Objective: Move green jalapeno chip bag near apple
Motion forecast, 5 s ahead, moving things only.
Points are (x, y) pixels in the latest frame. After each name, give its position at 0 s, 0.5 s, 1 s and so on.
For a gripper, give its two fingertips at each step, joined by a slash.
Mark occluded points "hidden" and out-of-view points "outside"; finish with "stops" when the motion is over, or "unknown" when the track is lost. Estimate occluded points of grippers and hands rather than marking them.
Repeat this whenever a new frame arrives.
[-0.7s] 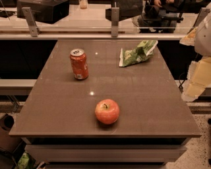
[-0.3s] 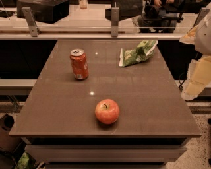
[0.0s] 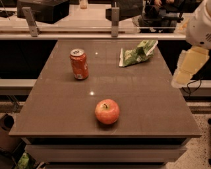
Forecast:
robot gripper: (176, 85)/(175, 32) (164, 73)/(170, 26) (157, 66)/(165, 25) (151, 62)/(160, 27) (144, 59)/(150, 29) (138, 59)/(145, 31) (135, 62)/(142, 37) (135, 63)/(141, 41) (135, 62)/(139, 47) (134, 60)/(136, 52) (134, 58)/(136, 54)

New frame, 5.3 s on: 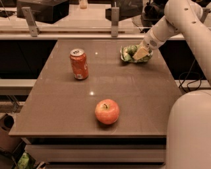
green jalapeno chip bag: (137, 53) (144, 48) (152, 42) (156, 43) (159, 45) (163, 52) (165, 66) (165, 77) (164, 88) (164, 88) (163, 94)
robot gripper: (135, 58)/(136, 54) (141, 51)/(143, 47) (149, 45)/(150, 41) (153, 46)/(154, 42) (157, 48)/(157, 44) (159, 56)/(160, 51) (161, 70)/(162, 64) (160, 81)/(161, 76) (159, 92)/(160, 86) (159, 92)/(160, 86) (158, 97)/(162, 78)

